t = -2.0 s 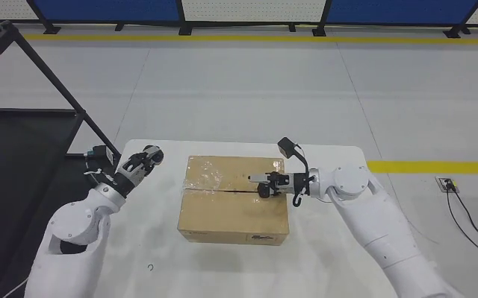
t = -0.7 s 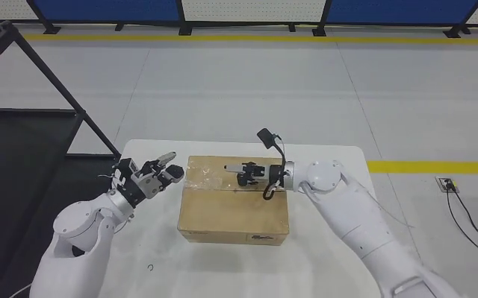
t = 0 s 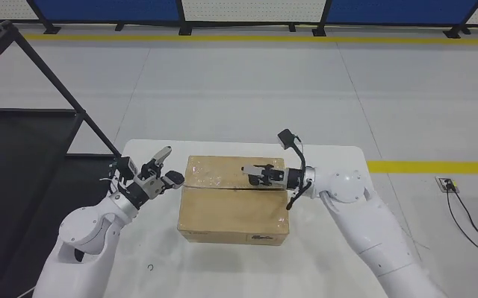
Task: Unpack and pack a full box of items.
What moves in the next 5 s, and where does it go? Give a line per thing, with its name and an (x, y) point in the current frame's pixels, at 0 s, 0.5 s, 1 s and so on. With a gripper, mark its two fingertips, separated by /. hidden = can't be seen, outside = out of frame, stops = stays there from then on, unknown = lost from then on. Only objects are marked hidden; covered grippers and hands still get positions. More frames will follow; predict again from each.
robot's left gripper: (180, 176)/(167, 146) (189, 177)/(186, 149) (198, 180)/(200, 153) (202, 172)/(202, 145) (212, 166)/(211, 138) (223, 166)/(226, 139) (233, 169)/(239, 144) (221, 163)/(218, 138) (168, 172)/(147, 149) (172, 182)/(153, 158) (179, 193)/(164, 168)
robot's right gripper: (243, 169)/(250, 174) (248, 178)/(256, 189) (249, 181)/(256, 191) (250, 182)/(257, 192) (252, 179)/(259, 190) (254, 178)/(260, 190) (255, 174)/(262, 189) (256, 167)/(263, 188) (250, 172)/(255, 180) (245, 176)/(245, 176) (237, 179)/(237, 179)

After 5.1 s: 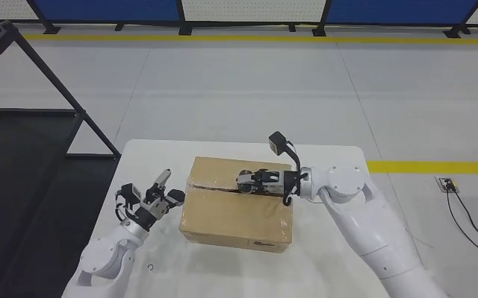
brown cardboard box: (238, 204) (247, 211) (249, 212) stops
robot's left gripper: (181, 194)/(166, 169) (191, 199)/(176, 175) (171, 182)/(146, 160) (181, 185)/(154, 157) (196, 179)/(186, 162) (205, 175)/(205, 175) (206, 183)/(206, 183) (208, 182)/(208, 181) (208, 182)/(208, 182) (209, 185)/(209, 185) (210, 186)/(210, 186)
robot's right gripper: (236, 179)/(236, 180) (232, 179)/(232, 179) (230, 181)/(230, 181) (230, 180)/(230, 181) (225, 179)/(225, 179) (222, 177)/(222, 178) (227, 172)/(227, 172) (235, 180)/(235, 181) (250, 186)/(250, 186) (263, 191)/(263, 191) (273, 192)/(273, 193)

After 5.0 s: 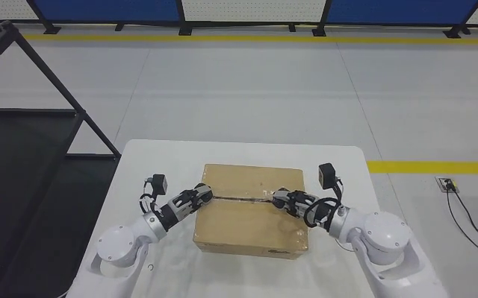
robot's left gripper: (210, 186)/(210, 186) (211, 186)/(211, 186) (211, 186)/(211, 186) (211, 186)/(211, 186) (209, 184)/(209, 184) (209, 183)/(209, 183) (197, 176)/(197, 176) (175, 174)/(175, 174) (166, 177)/(166, 177) stops
robot's right gripper: (273, 192)/(273, 193) (275, 197)/(276, 197) (274, 189)/(278, 201) (286, 176)/(292, 199) (267, 168)/(269, 188) (255, 189)/(255, 190) (254, 192)/(255, 192) (235, 192)/(235, 192) (220, 190)/(220, 190) (213, 192)/(213, 192) (226, 189)/(227, 189)

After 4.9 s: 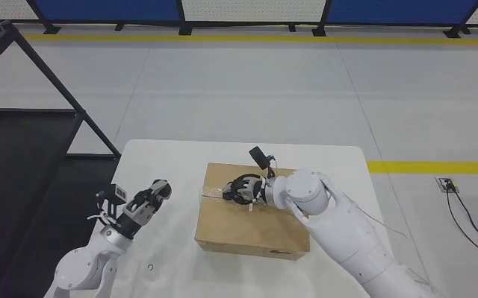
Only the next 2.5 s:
robot's left gripper: (166, 180)/(166, 180) (172, 178)/(172, 178) (175, 178)/(175, 178) (176, 178)/(176, 178) (173, 179)/(172, 179) (162, 182)/(154, 176)
robot's right gripper: (222, 189)/(222, 189) (250, 192)/(250, 192) (275, 191)/(275, 191) (276, 190)/(276, 190) (277, 190)/(277, 190) (307, 151)/(303, 162)

